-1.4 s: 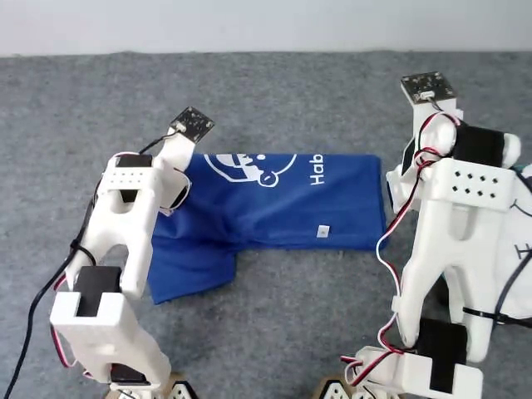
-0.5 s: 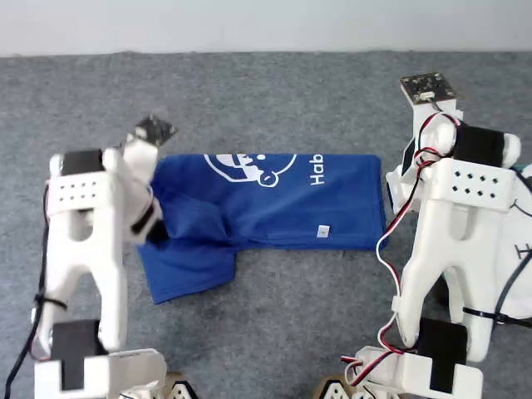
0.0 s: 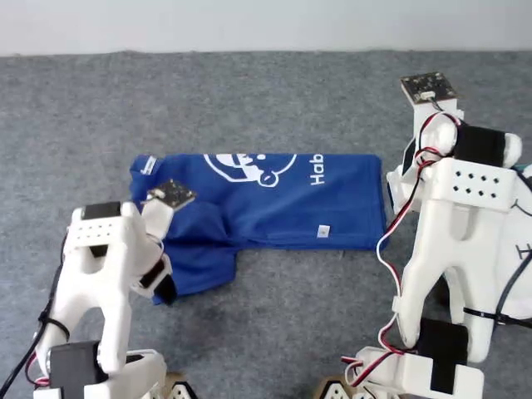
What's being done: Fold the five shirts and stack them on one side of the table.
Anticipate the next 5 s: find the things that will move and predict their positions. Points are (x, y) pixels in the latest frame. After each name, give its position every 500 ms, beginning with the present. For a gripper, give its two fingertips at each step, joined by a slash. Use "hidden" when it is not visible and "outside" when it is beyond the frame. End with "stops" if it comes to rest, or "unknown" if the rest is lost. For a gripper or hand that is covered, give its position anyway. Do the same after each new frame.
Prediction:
blue printed T-shirt: (246, 212) (249, 208) (252, 204) stops
left gripper: (170, 304)/(146, 293) (164, 280)/(148, 273) (158, 256)/(149, 254) (155, 229)/(151, 231) (157, 208)/(151, 210) (156, 203)/(148, 205) (155, 197)/(144, 199) (148, 201)/(132, 199) (121, 209)/(83, 213) (111, 204)/(68, 210) (116, 199)/(73, 207)
right gripper: (401, 215)/(418, 215) (401, 216)/(418, 216) (401, 216)/(418, 216) (400, 216)/(418, 216) (394, 219)/(411, 218) (378, 225)/(394, 221) (362, 230)/(377, 225) (273, 260)/(284, 250) (202, 283)/(210, 267) (186, 268)/(199, 245) (195, 257)/(207, 235)

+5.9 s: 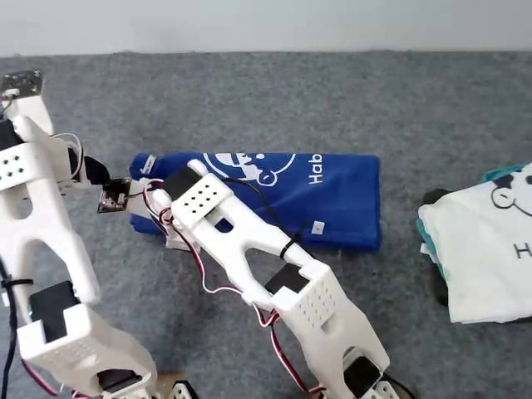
left gripper: (110, 184)/(70, 195) (115, 179)/(77, 191) (114, 180)/(76, 191) (115, 182)/(76, 194) (116, 188)/(75, 199) (113, 184)/(72, 197) (115, 185)/(74, 197) (119, 190)/(77, 201) (121, 191)/(79, 203) (120, 188)/(81, 198) (119, 185)/(84, 193)
right gripper: (194, 239)/(203, 223) (198, 233)/(204, 221) (196, 234)/(204, 219) (196, 239)/(207, 220) (197, 249)/(210, 225) (195, 240)/(206, 221) (196, 242)/(206, 224) (201, 250)/(212, 229) (204, 252)/(215, 230) (202, 246)/(211, 228) (199, 240)/(207, 226)

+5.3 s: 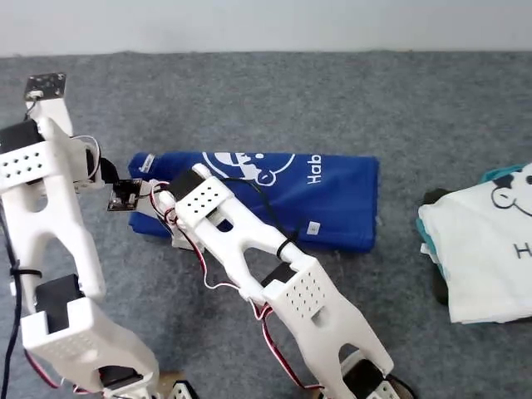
blue printed T-shirt: (253, 199) (253, 199) (252, 199) (252, 201) (253, 202) (252, 203) (251, 204) (252, 205) (265, 202) (287, 200) (303, 199)
left gripper: (119, 183)/(85, 190) (119, 180)/(86, 188) (120, 177)/(87, 185) (127, 175)/(97, 183) (128, 172)/(102, 177) (128, 157)/(103, 162) (133, 137)/(105, 143) (131, 135)/(106, 143) (134, 173)/(112, 181) (148, 209)/(125, 215) (152, 216)/(130, 222)
right gripper: (198, 236)/(205, 224) (197, 238)/(206, 223) (195, 239)/(204, 224) (203, 241)/(209, 231) (207, 241)/(212, 233) (208, 234)/(213, 227) (211, 225)/(216, 219) (220, 213)/(225, 206) (268, 188)/(274, 183) (332, 172)/(342, 168) (344, 182)/(360, 175)

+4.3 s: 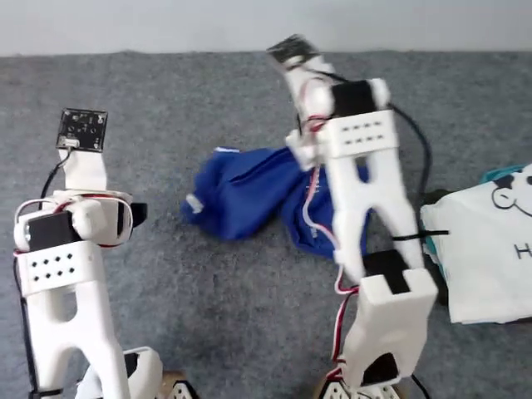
blue printed T-shirt: (281, 200) (297, 199) (306, 199) (306, 199) (306, 199) (306, 199) (304, 195) (294, 185) (272, 168) (250, 151) (245, 147)
left gripper: (146, 206)/(123, 213) (150, 213)/(128, 219) (191, 214)/(172, 217) (265, 197)/(244, 194) (300, 180)/(268, 175) (306, 182)/(283, 176) (288, 161)/(276, 158) (258, 137)/(253, 137) (219, 120)/(213, 119) (179, 102)/(173, 102) (170, 97)/(164, 97)
right gripper: (327, 168)/(334, 165) (339, 178)/(353, 172) (376, 200)/(394, 194) (422, 234)/(443, 232) (429, 249)/(452, 249) (435, 248)/(457, 248) (434, 253)/(456, 253) (416, 255)/(438, 252) (374, 249)/(397, 241) (333, 244)/(355, 229) (340, 230)/(359, 217)

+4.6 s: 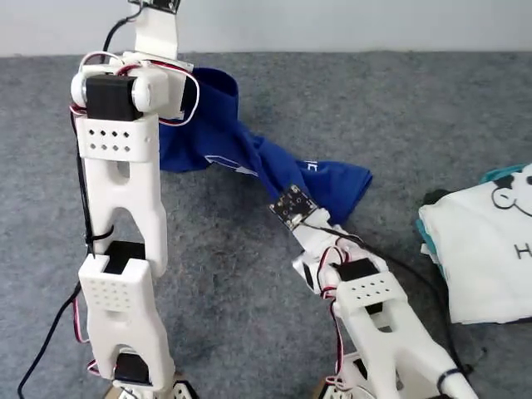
blue printed T-shirt: (245, 148) (246, 147) (246, 146) (243, 152) (231, 192) (220, 218) (217, 199) (214, 205) (225, 208) (249, 180) (257, 176)
left gripper: (171, 98)/(165, 98) (170, 97)/(163, 97) (169, 96)/(162, 96) (151, 101)/(145, 102) (67, 130)/(64, 137) (0, 142)/(0, 154) (0, 110)/(0, 121) outside (30, 135)/(28, 144) (104, 72)/(98, 75) (116, 66)/(110, 67)
right gripper: (324, 243)/(347, 227) (344, 226)/(361, 215) (365, 210)/(376, 203) (390, 190)/(398, 186) (434, 156)/(446, 150) (468, 128)/(483, 121) (470, 132)/(486, 124) (478, 138)/(495, 131) (455, 127)/(469, 121) (407, 99)/(416, 96) (403, 88)/(410, 86)

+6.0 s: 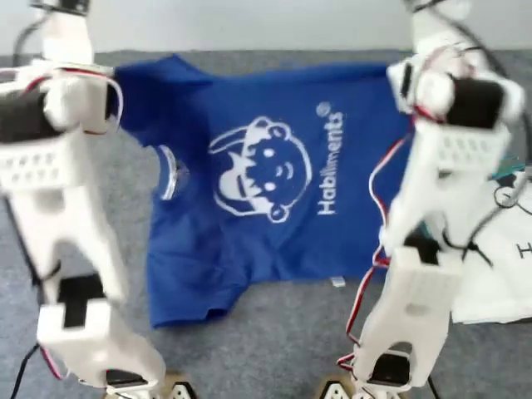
blue printed T-shirt: (266, 181) (243, 216) (226, 227) (219, 203) (212, 180) (208, 191) (204, 202) stops
left gripper: (111, 83)/(104, 84) outside outside outside (78, 54)/(71, 57) (89, 76)/(82, 78) (100, 97)/(93, 100) (119, 101)/(93, 112) (120, 101)/(89, 114) outside outside
right gripper: (416, 76)/(424, 76) (461, 116)/(474, 111) (474, 143)/(488, 137) (438, 152)/(449, 148) (402, 161)/(411, 160) (362, 175)/(374, 171) (321, 189)/(337, 183) (301, 217)/(320, 207) (288, 232)/(310, 217) (252, 261)/(269, 242) (226, 280)/(239, 259)

